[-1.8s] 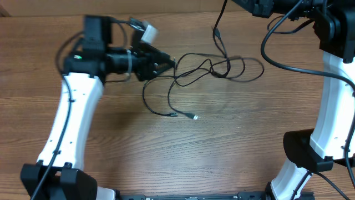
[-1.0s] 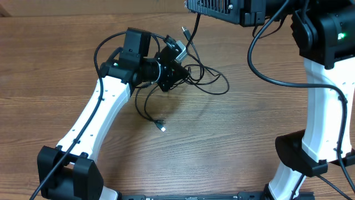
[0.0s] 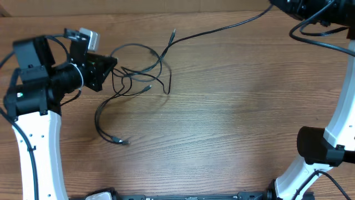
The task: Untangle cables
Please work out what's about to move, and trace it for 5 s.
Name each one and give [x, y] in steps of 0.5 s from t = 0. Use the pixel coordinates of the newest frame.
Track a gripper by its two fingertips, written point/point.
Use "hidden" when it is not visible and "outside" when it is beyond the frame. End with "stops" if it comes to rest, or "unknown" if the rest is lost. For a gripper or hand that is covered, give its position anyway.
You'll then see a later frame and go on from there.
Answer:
black cable with dark plugs: [144, 72] [147, 77] [150, 78] [152, 71] [152, 72] [153, 72] [155, 77] [153, 73] [157, 71] [154, 72] [128, 83]
black cable with silver plug: [133, 89] [133, 92] [134, 93] [135, 89] [138, 88] [141, 85] [141, 90] [141, 89] [144, 85] [142, 83] [124, 91]
thin black cable: [144, 64] [143, 64] [142, 62] [146, 57] [151, 56] [153, 53] [151, 59] [150, 57] [144, 50] [131, 46] [104, 50]
robot's left gripper: [116, 60]/[116, 60] [115, 43]/[115, 43] [143, 26]/[143, 26] [146, 18]/[147, 18] [154, 15]/[155, 15] [155, 13]/[155, 13] [150, 26]/[150, 26] [146, 15]/[146, 15] [149, 7]/[149, 7] [113, 1]/[113, 1] [84, 6]/[84, 6]
robot's right gripper: outside [259, 13]/[285, 19] [202, 51]/[219, 44] [181, 67]/[188, 56] [164, 70]/[167, 61] [163, 72]/[167, 52] [165, 59]/[171, 36] [163, 58]/[169, 35] [161, 46]/[161, 44] [169, 41]/[169, 41] [174, 46]/[177, 33]

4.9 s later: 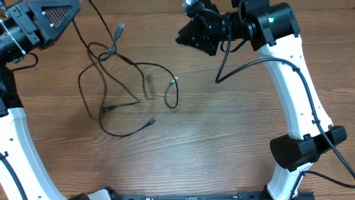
black cable with dark plugs: [125, 83] [142, 80] [154, 76] [164, 68] [186, 56] [210, 47] [245, 51] [236, 57] [201, 62] [188, 66] [190, 67]
black cable with silver plug: [122, 92] [133, 89] [142, 85] [158, 77] [181, 61] [204, 54] [236, 57] [225, 61] [191, 69] [182, 72] [185, 74]
thin black cable: [100, 50] [121, 50] [138, 49] [143, 42] [144, 38] [123, 42] [114, 51] [119, 55] [128, 64] [144, 80] [154, 88]
robot's left gripper: [79, 4]/[79, 4] [129, 13]/[129, 13] [130, 1]/[130, 1] [98, 1]/[98, 1] [74, 6]/[74, 6] [62, 6]/[62, 6] [49, 6]/[49, 6] [51, 6]/[51, 6] [100, 10]/[100, 10] [144, 56]/[146, 56] [142, 70]/[146, 73]
robot's right gripper: [177, 41]/[179, 35] [160, 65]/[162, 46] [155, 62]/[155, 62] [182, 49]/[182, 49] [223, 32]/[223, 32] [272, 20]/[272, 20] [314, 17]/[314, 17] [268, 19]/[268, 19] [211, 34]/[211, 34] [198, 41]/[198, 41] [202, 43]/[202, 43]

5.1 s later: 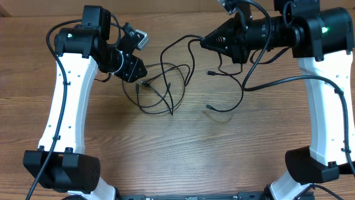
black cable with dark plugs: [191, 67] [185, 73] [179, 76] [175, 65] [169, 59] [158, 50] [150, 47] [150, 45] [166, 47] [184, 42] [250, 42]
black cable with silver plug: [186, 75] [181, 83] [178, 89] [182, 91] [181, 92] [177, 90] stops
robot's left gripper: [140, 70]/[147, 74] [147, 57]/[158, 69] [165, 60]/[165, 60] [160, 58]/[160, 58] [136, 13]/[136, 13] outside outside outside outside outside outside
robot's right gripper: [202, 44]/[202, 44] [204, 46]/[204, 46] [183, 59]/[183, 59] [191, 54]/[213, 33] [186, 57]/[204, 36] [180, 49]/[196, 26] [174, 48]/[186, 24] [169, 55]/[175, 27] [162, 49]/[164, 35] [173, 34]/[173, 34] [263, 0]/[263, 0]

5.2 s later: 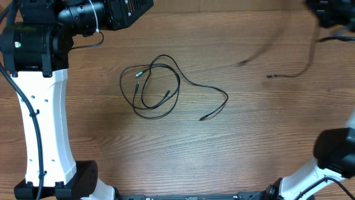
black cable with dark plugs: [288, 44] [351, 75] [353, 106] [353, 103] [353, 101] stops
robot's left gripper: [150, 2]/[151, 2] [153, 14]/[154, 14] [173, 23]/[175, 23] [144, 40]/[154, 49] [138, 56]/[150, 68] [121, 89]/[138, 107] [106, 94]/[129, 109] [83, 93]/[104, 99] [84, 101]/[99, 101] [79, 111]/[97, 108] [96, 106]/[112, 104]
robot's right gripper: outside outside outside outside [259, 22]/[280, 24] [192, 54]/[215, 48] [166, 65]/[187, 66] [146, 72]/[168, 75] [142, 76]/[164, 79] [142, 73]/[163, 78] [140, 81]/[151, 85]

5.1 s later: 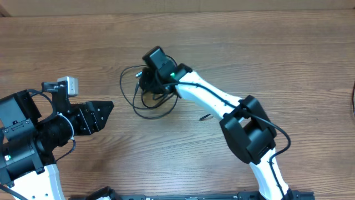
black cable with silver plug: [176, 88] [189, 66] [240, 52] [317, 60] [335, 72] [335, 64] [336, 57] stops
thin black cable: [150, 92] [150, 90] [161, 88] [176, 86] [176, 86] [176, 86] [176, 86] [176, 86] [176, 86] [176, 86] [176, 82]
robot's left gripper: [97, 106]/[112, 104] [99, 108]/[114, 106] [102, 105]/[117, 104] [108, 102]/[120, 102] [110, 101]/[122, 102] [111, 101]/[123, 102] [112, 102]/[124, 103] [113, 102]/[125, 104] stops
robot's right gripper: [141, 86]/[143, 86] [150, 65]/[150, 65] [284, 2]/[284, 2] outside outside outside/[283, 8] [196, 52]/[220, 50] [189, 102]/[203, 90] [170, 115]/[173, 93] [170, 118]/[172, 95] [173, 107]/[173, 107]

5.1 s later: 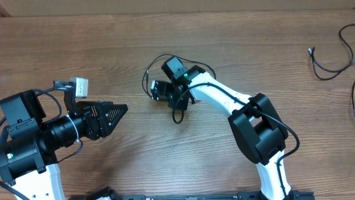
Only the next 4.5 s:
thin black cable: [176, 81] [175, 69] [209, 56] [262, 63] [289, 81] [291, 88] stops
robot's left gripper: [113, 104]/[126, 106] [113, 103]/[126, 106] [112, 103]/[125, 106] [118, 103]/[131, 107] [137, 97]/[148, 102] [138, 97]/[149, 102] [139, 105]/[150, 112] [140, 110]/[151, 115] stops
robot's right gripper: [172, 101]/[172, 101] [176, 27]/[176, 27] [281, 3]/[281, 3] outside outside [348, 3]/outside [252, 38]/[275, 48] [229, 72]/[242, 81] [229, 84]/[239, 93] [216, 88]/[226, 94]

